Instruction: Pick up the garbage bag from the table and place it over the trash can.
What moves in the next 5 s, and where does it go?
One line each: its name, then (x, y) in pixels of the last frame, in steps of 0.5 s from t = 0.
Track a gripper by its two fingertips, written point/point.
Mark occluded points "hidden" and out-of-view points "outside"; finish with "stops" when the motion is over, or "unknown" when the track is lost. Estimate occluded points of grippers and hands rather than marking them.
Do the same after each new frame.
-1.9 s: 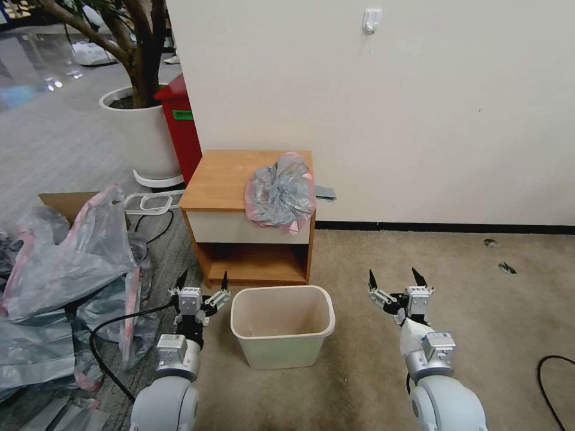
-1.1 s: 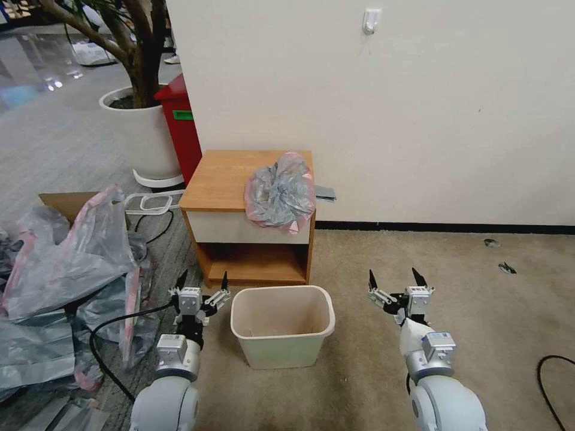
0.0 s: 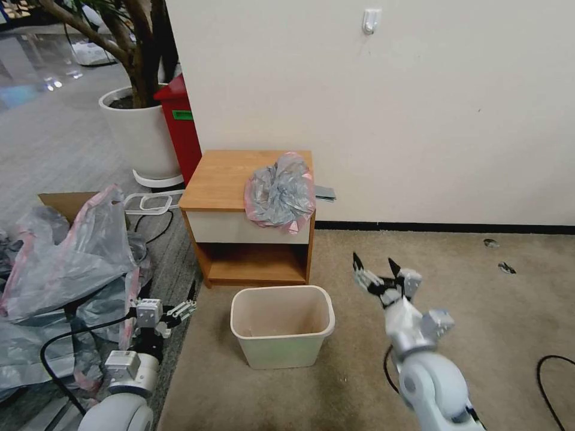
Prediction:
gray garbage bag with pink rim: (281, 192) (281, 192) (281, 192) (282, 193) (282, 193) (281, 193) (279, 204) (270, 262) (256, 294) (240, 294) (230, 305)
robot's left gripper: (153, 279)/(195, 281) (154, 277)/(197, 279) (143, 280)/(187, 282) (140, 285)/(185, 286) (137, 286)/(182, 286) (135, 284)/(180, 284) (137, 284)/(181, 284) (142, 286)/(186, 286) (143, 287)/(186, 286) (145, 291)/(188, 289) (145, 293)/(187, 291)
robot's right gripper: (390, 261)/(356, 256) (353, 226)/(339, 206) (333, 211)/(321, 190) (326, 196)/(318, 179) (318, 191)/(316, 187) (316, 190)/(316, 190) (316, 189)/(316, 189) (300, 219)/(300, 219) (280, 280)/(280, 280) (242, 251)/(242, 251) (246, 273)/(246, 273)

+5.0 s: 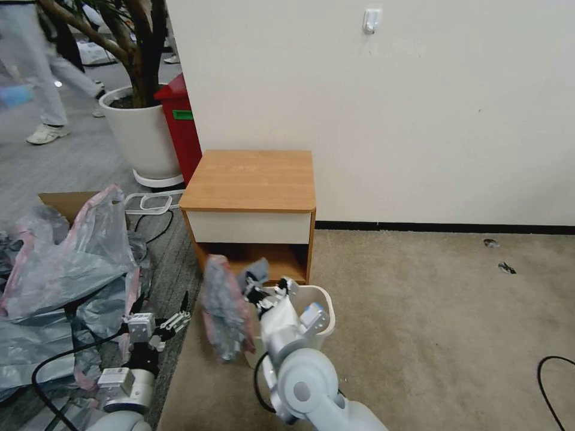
gray garbage bag with pink rim: (230, 305) (235, 311) (241, 317) (246, 318) (251, 319) stops
robot's left gripper: (145, 293)/(187, 291) (149, 292)/(191, 290) (155, 291)/(198, 291) (158, 290)/(200, 292) (192, 291)/(231, 302) (215, 280)/(246, 282) (212, 293)/(247, 287) (213, 296)/(249, 294) (210, 300)/(246, 298) (213, 300)/(249, 299) (218, 305)/(252, 303)
robot's right gripper: (246, 273)/(246, 273) (280, 291)/(280, 291) (288, 306)/(276, 300) (300, 312)/(268, 301) (306, 305)/(271, 293) (345, 277)/(311, 262) (376, 280)/(342, 260) (384, 286)/(351, 266) (388, 289)/(355, 268) (389, 291)/(356, 270) (394, 292)/(360, 271)

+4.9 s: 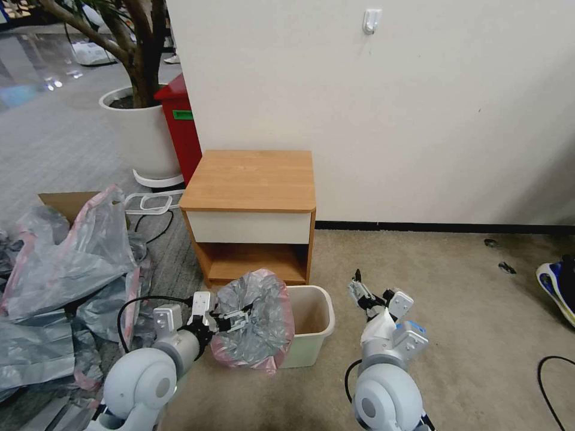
cream plastic trash can: (282, 325) (282, 325) (282, 325) (282, 325) (281, 325) (279, 325) (279, 324) (279, 323) (271, 303) stops
robot's left gripper: (218, 304)/(253, 303) (220, 308)/(253, 306) (213, 315)/(247, 315) (205, 305)/(240, 305) (209, 307)/(240, 308) (226, 311)/(240, 312) (239, 316)/(240, 316) (236, 303)/(236, 303) (227, 282)/(227, 282) stops
robot's right gripper: (393, 291)/(359, 271) (398, 294)/(364, 273) (399, 293)/(365, 272) (398, 295)/(364, 274) (399, 294)/(365, 273) (397, 296)/(363, 275) (399, 295)/(365, 274) (375, 273)/(341, 258) (289, 294)/(252, 297) (297, 292)/(261, 293) (297, 299)/(263, 299)

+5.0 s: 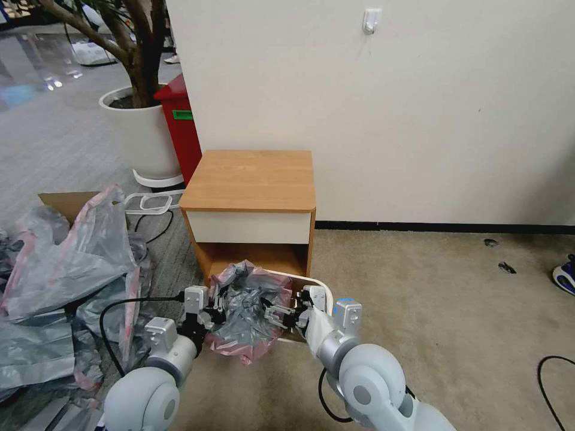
gray garbage bag with pink rim: (249, 310) (247, 310) (247, 310) (244, 312) (260, 298) (270, 291) (276, 291) (279, 293) (265, 285) stops
cream plastic trash can: (274, 305) (273, 305) (273, 304) (273, 307) (276, 310) (275, 307) (273, 302) (276, 300) (263, 287) stops
robot's left gripper: (228, 281)/(228, 281) (228, 282)/(228, 282) (227, 281)/(227, 281) (227, 283)/(227, 283) (231, 285)/(231, 285) (228, 279)/(228, 279) (225, 275)/(225, 275) (228, 272)/(228, 272) (216, 273)/(216, 273) (217, 278)/(217, 278) (218, 278)/(219, 278)
robot's right gripper: (297, 299)/(263, 299) (284, 296)/(269, 296) (276, 296)/(276, 296) (269, 286)/(269, 286) (299, 256)/(298, 256) (329, 260)/(329, 260) (346, 270)/(346, 270) (348, 283)/(347, 283) (364, 276)/(343, 273) (331, 296)/(297, 293) (314, 307)/(280, 307)

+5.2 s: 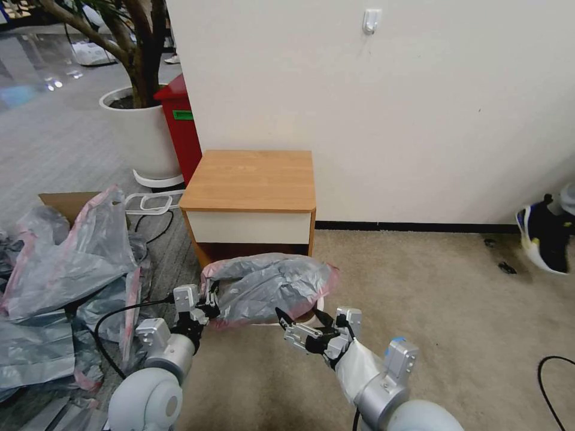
gray garbage bag with pink rim: (268, 288) (270, 290) (269, 289) (266, 287) (263, 286) (257, 281) (260, 278) (262, 275) (260, 277) stops
cream plastic trash can: (267, 291) (269, 293) (268, 291) (266, 289) (263, 288) (257, 282) (259, 279) stops
robot's left gripper: (218, 278)/(219, 278) (221, 280)/(221, 280) (220, 279)/(220, 279) (217, 276)/(218, 276) (215, 277)/(216, 277) (207, 273)/(207, 273) (217, 275)/(218, 274) (211, 272)/(211, 272) (207, 276)/(207, 276) (211, 276)/(211, 276) (213, 277)/(213, 277)
robot's right gripper: (314, 310)/(278, 310) (304, 303)/(270, 301) (294, 293)/(269, 290) (284, 290)/(276, 289) (278, 292)/(278, 292) (286, 303)/(286, 303) (296, 306)/(295, 306) (314, 312)/(297, 319) (349, 270)/(320, 274) (342, 264)/(324, 254) (331, 262)/(315, 254)

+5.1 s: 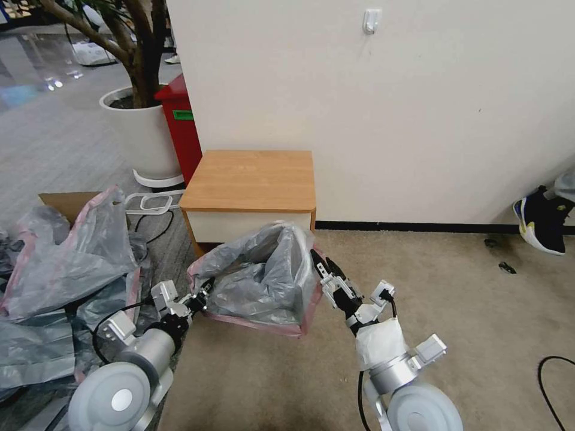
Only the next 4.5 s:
gray garbage bag with pink rim: (261, 279) (263, 279) (264, 277) (270, 277) (273, 282) (283, 281) (290, 280) (293, 280) (284, 275) (275, 279)
cream plastic trash can: (261, 279) (264, 278) (265, 277) (270, 277) (275, 283) (284, 282) (290, 281) (293, 281) (284, 276) (275, 280)
robot's left gripper: (213, 277)/(214, 277) (216, 277)/(217, 277) (219, 279)/(219, 279) (224, 280)/(225, 280) (228, 281)/(228, 281) (237, 282)/(237, 281) (240, 280)/(241, 279) (242, 278)/(242, 277) (234, 277)/(234, 277) (224, 278)/(224, 278)
robot's right gripper: (328, 261)/(314, 254) (321, 256)/(316, 253) (317, 251)/(317, 251) (327, 251)/(327, 251) (335, 258)/(335, 258) (344, 267)/(344, 267) (349, 273)/(349, 273) (354, 277)/(354, 277) (362, 278)/(352, 277) (387, 277)/(355, 273)

